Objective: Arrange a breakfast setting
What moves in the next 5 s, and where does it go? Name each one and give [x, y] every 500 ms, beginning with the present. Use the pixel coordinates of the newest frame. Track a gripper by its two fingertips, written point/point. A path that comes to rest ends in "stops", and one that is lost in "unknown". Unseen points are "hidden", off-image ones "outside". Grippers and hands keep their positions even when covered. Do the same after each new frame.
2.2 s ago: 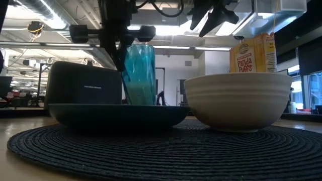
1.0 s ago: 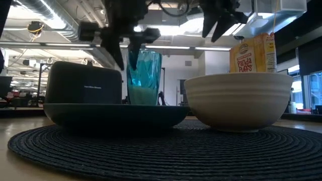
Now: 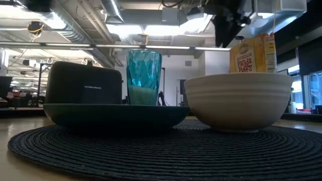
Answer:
robot's left gripper: [47, 9]/outside outside outside outside outside outside outside outside outside outside outside
robot's right gripper: [217, 48]/[223, 48] [217, 39]/[221, 42] [241, 51]/[245, 59] [236, 51]/[241, 58] [235, 50]/[241, 58] [228, 43]/[234, 52] [202, 2]/[204, 16] outside outside outside outside

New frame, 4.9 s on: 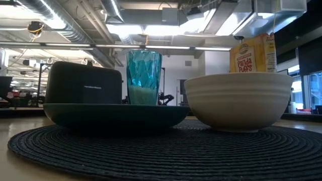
red apple: hidden hidden hidden hidden hidden [164, 3] [159, 62] [151, 90] stops
robot's left gripper: outside outside outside outside outside outside [159, 33]/[159, 33] [155, 63]/[155, 63] [155, 53]/[155, 49] outside outside
robot's right gripper: outside outside outside outside outside outside outside outside outside/[206, 8] [210, 34]/[222, 44] [219, 71]/[228, 72]

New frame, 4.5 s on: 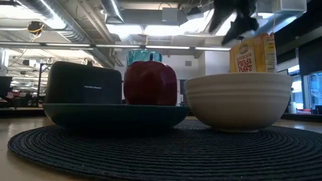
robot's left gripper: outside outside outside outside outside outside outside outside [151, 5]/outside stops
robot's right gripper: [210, 34]/[222, 44] [219, 71]/[228, 72] [196, 64]/[203, 68] [207, 87]/[212, 87] [212, 91]/[213, 91] [217, 92]/[217, 92] [215, 91]/[219, 92] [205, 53]/[212, 54] [228, 65]/[235, 66] [229, 73]/[234, 75] [234, 73]/[235, 73]

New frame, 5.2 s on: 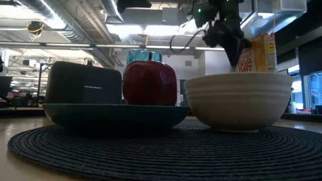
teal plastic spoon: [231, 79] [229, 72] [228, 65] hidden hidden hidden hidden hidden [170, 5] [171, 2] hidden
robot's left gripper: [151, 6]/outside [151, 4]/outside [151, 2]/outside outside outside outside outside outside outside outside [162, 8]/[163, 1]
robot's right gripper: [234, 66]/[234, 66] [231, 55]/[231, 55] [233, 50]/[234, 50] [228, 13]/[228, 13] outside outside outside outside outside outside [209, 7]/[209, 7]

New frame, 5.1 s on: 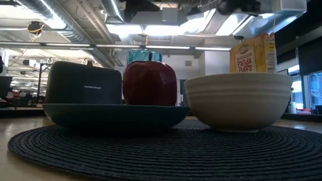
teal plastic spoon: hidden hidden [298, 119] [300, 130] [300, 132] stops
robot's left gripper: [159, 10]/[161, 2] [159, 11]/[160, 3] [156, 14]/[158, 6] [156, 17]/[158, 9] [155, 14]/[157, 6] outside outside outside [83, 15]/[83, 15] [78, 28]/[78, 28] [76, 35]/[76, 35]
robot's right gripper: [223, 13]/[223, 13] [263, 75]/[263, 75] [254, 97]/[254, 97] [250, 108]/[250, 108] [242, 91]/[249, 99] outside outside outside [259, 12]/[259, 12] [261, 25]/[261, 25] [262, 33]/[262, 33]

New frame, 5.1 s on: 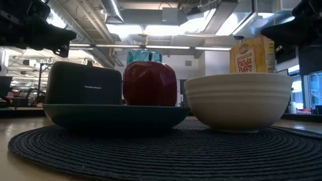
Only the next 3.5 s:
robot's left gripper: [76, 35]/[75, 35] [75, 40]/[75, 40] [72, 39]/[72, 39] [76, 47]/[76, 47] stops
robot's right gripper: [261, 33]/[261, 33] [256, 39]/[256, 39] [251, 47]/[251, 47] stops

